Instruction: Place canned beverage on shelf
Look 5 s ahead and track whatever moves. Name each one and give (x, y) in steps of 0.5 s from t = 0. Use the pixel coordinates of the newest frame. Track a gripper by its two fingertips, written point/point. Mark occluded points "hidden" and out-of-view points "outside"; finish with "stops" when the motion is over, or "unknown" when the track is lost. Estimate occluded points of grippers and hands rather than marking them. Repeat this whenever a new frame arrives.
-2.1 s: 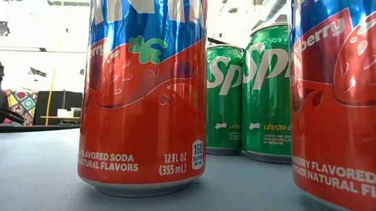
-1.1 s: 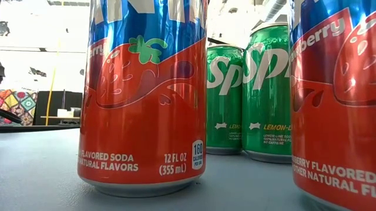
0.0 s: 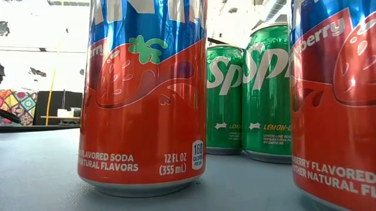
slim teal beverage can: hidden hidden hidden hidden hidden hidden hidden hidden hidden (241, 5) (218, 15)
black robot gripper: outside outside outside outside outside (292, 41)/(313, 41) outside outside outside (260, 5)/(267, 8) (236, 17)/(244, 20)

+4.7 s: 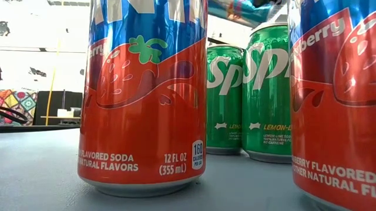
slim teal beverage can: (235, 7) (207, 21) (195, 28) (193, 27) (192, 25) (191, 25) hidden hidden hidden hidden hidden
black robot gripper: (254, 8)/(262, 11) (224, 23)/(231, 25) (212, 40)/(217, 41) (208, 38)/(214, 39) (205, 36)/(210, 37) (203, 35)/(208, 36) outside outside outside outside outside

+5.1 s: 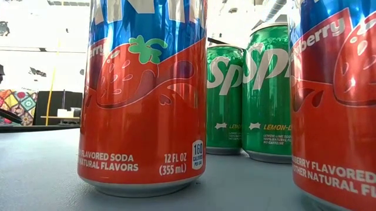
slim teal beverage can: hidden hidden hidden hidden hidden hidden hidden (197, 27) (194, 45) hidden hidden
black robot gripper: outside outside outside outside outside outside (199, 19)/(183, 18) (217, 37)/(199, 33) (222, 57)/(201, 53) (215, 77)/(194, 74) (210, 86)/(190, 83)

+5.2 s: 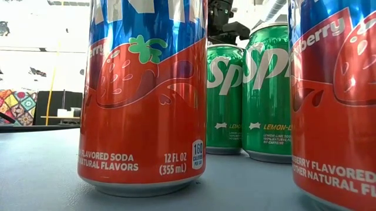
black robot gripper: (210, 87)/(189, 84) (209, 84)/(186, 81) (210, 82)/(181, 79) (206, 74)/(177, 71) (196, 57)/(170, 54) (188, 44)/(164, 41) (176, 62)/(153, 62) (178, 70)/(155, 70) (179, 78)/(156, 78) (178, 79)/(155, 79) (174, 72)/(150, 72)

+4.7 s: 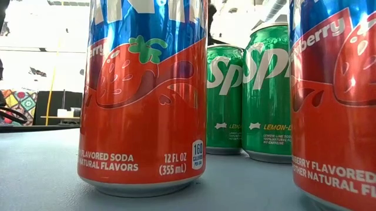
black robot gripper: (177, 79)/(154, 79) (172, 67)/(148, 67) outside outside (135, 38)/(115, 38) (132, 43)/(112, 43) (127, 51)/(107, 51) (129, 60)/(108, 60) (132, 66)/(111, 66) stops

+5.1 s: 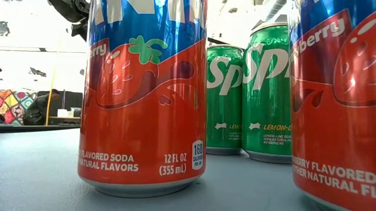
black robot gripper: (132, 69)/(112, 69) (132, 60)/(112, 60) (129, 52)/(109, 52) outside outside outside outside outside outside outside outside

